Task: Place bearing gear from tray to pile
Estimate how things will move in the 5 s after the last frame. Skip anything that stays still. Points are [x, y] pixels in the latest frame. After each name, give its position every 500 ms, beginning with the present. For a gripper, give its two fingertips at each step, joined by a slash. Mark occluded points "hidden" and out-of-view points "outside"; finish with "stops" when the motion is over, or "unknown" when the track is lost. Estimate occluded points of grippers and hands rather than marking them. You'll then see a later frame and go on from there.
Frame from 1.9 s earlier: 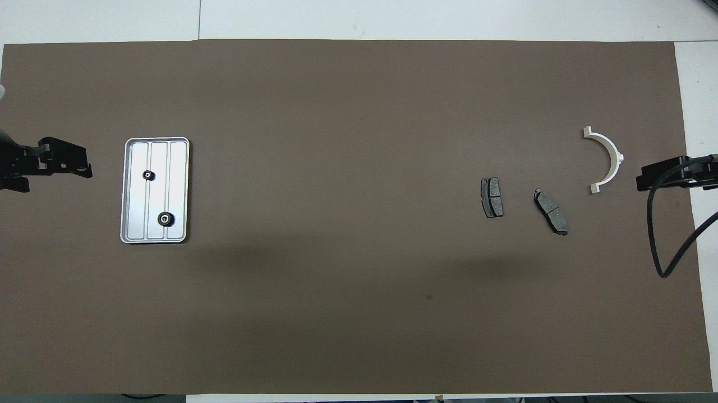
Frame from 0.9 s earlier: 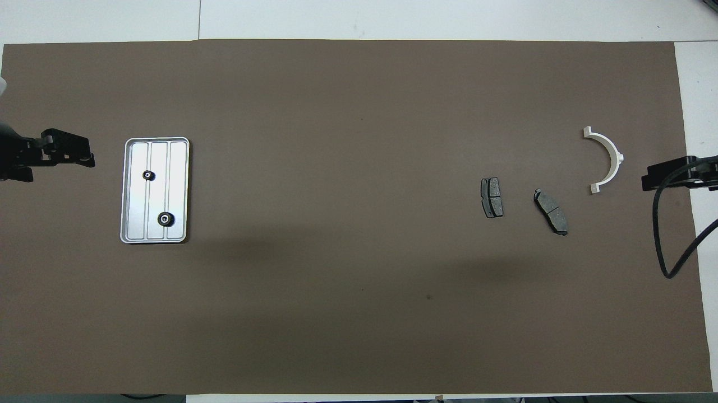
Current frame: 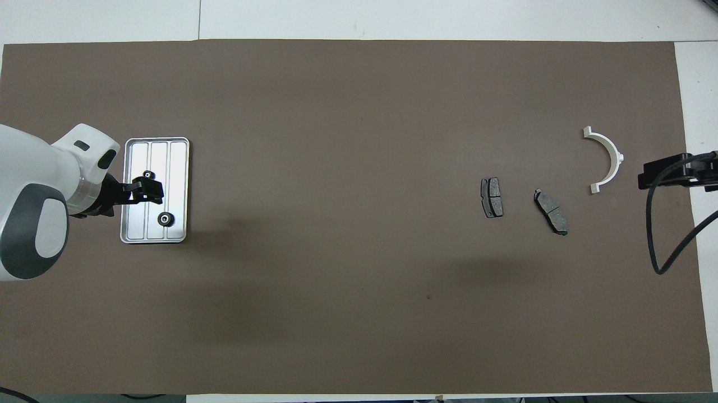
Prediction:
large black bearing gear: [166, 219] [166, 219] [166, 219] [166, 219] [166, 219] [166, 219] [166, 205] hidden hidden hidden hidden
robot's left gripper: [156, 197]/[111, 209] [158, 209]/[124, 219] [169, 209]/[137, 219] [176, 212]/[145, 221] [177, 212]/[146, 221] [172, 214]/[158, 218] [170, 208]/[156, 213] [236, 181]/[222, 190] [335, 183]/[323, 193] [362, 181]/[351, 190] [360, 179]/[349, 188]
robot's right gripper: [707, 184]/[644, 181] [707, 183]/[644, 182] [705, 184]/[643, 183] [705, 185]/[642, 183] [706, 185]/[643, 184] [705, 184]/[642, 183] [705, 182]/[643, 181] [705, 178]/[642, 177] [701, 161]/[641, 161] [666, 150]/[611, 150] [608, 150]/[556, 150]

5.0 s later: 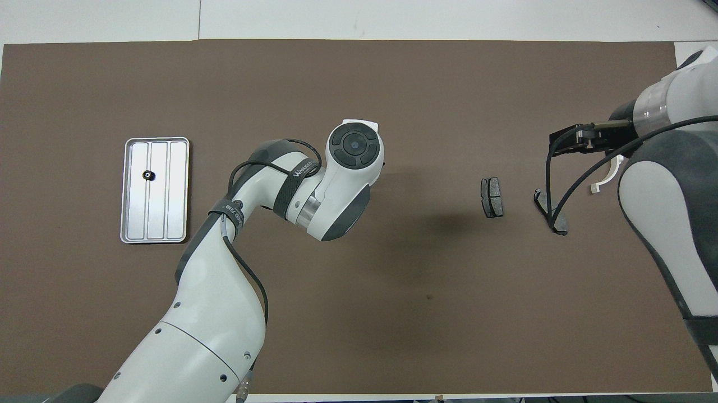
robot's left gripper: [360, 179]/[349, 188] [356, 177]/[340, 190] [301, 143]/[268, 168] [201, 154]/[160, 165] [165, 159]/[130, 165] [160, 167]/[132, 170] [156, 173]/[131, 176] [156, 172]/[132, 176] [155, 172]/[135, 175] stops
robot's right gripper: [606, 150]/[554, 150] [594, 149]/[544, 150] [577, 153]/[528, 155] [472, 161]/[427, 159] [396, 170]/[356, 170] [375, 172]/[335, 173] [374, 173]/[335, 174] [373, 180]/[335, 181] [373, 188]/[335, 189] [362, 189]/[345, 190] [360, 186]/[346, 187]

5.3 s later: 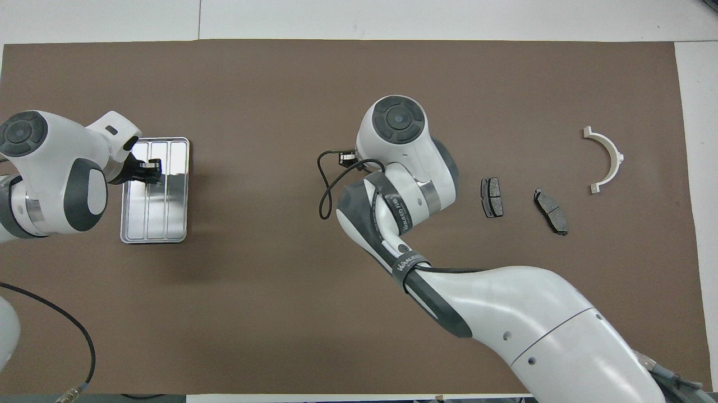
small black bearing gear: [148, 175] hidden hidden hidden hidden hidden hidden hidden hidden [350, 181] [350, 181]
robot's left gripper: [154, 174]/[142, 175] [165, 170]/[155, 172] [264, 167]/[255, 172] [352, 179]/[344, 185] [359, 178]/[351, 184] [357, 176]/[349, 181] [355, 179]/[346, 184] [351, 164]/[329, 179] [286, 118]/[250, 148] [168, 127]/[119, 156] [85, 170]/[22, 195]
robot's right gripper: [378, 165]/[363, 165] [476, 117]/[461, 119] [574, 125]/[559, 128] [579, 143]/[564, 146] [577, 149]/[563, 151] [576, 151]/[562, 154] [571, 154]/[557, 156] [571, 155]/[555, 158] [580, 147]/[549, 153] [536, 131]/[499, 135] [445, 164]/[407, 167]

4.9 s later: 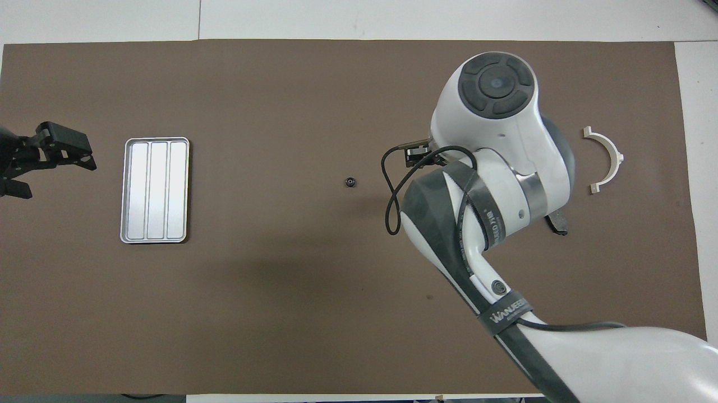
robot's left gripper: [88, 160]/[28, 187] [75, 175]/[11, 196] [79, 176]/[17, 196] [83, 176]/[20, 196] [92, 175]/[34, 197] [93, 174]/[36, 196] [95, 177]/[35, 196] stops
robot's right gripper: [464, 156]/[425, 161] [405, 163]/[368, 165] [364, 157]/[329, 158] [370, 168]/[340, 168] [372, 177]/[340, 177] [366, 179]/[334, 179] [366, 179]/[335, 179] [365, 180]/[337, 180] [365, 182]/[338, 181] [360, 187]/[333, 187] [349, 187]/[342, 187]

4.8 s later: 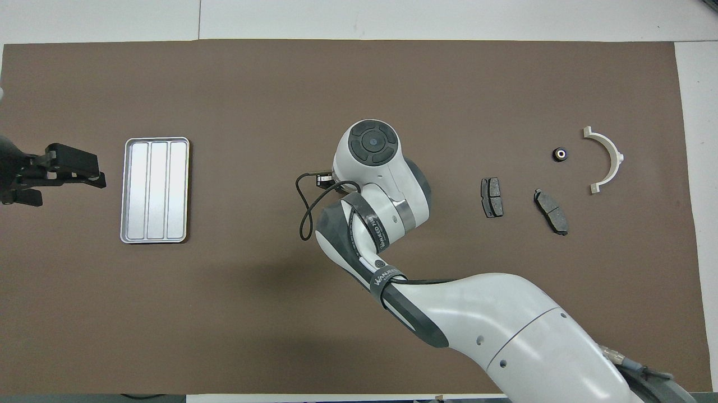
robot's right gripper: [354, 187]/[338, 187] [349, 186]/[342, 187] [351, 183]/[344, 183] [385, 158]/[379, 158] [458, 136]/[452, 137] [511, 143]/[504, 145] [537, 161]/[530, 162] [529, 166]/[523, 167] [531, 166]/[512, 169] [561, 139]/[519, 143] [649, 143]/[593, 149]

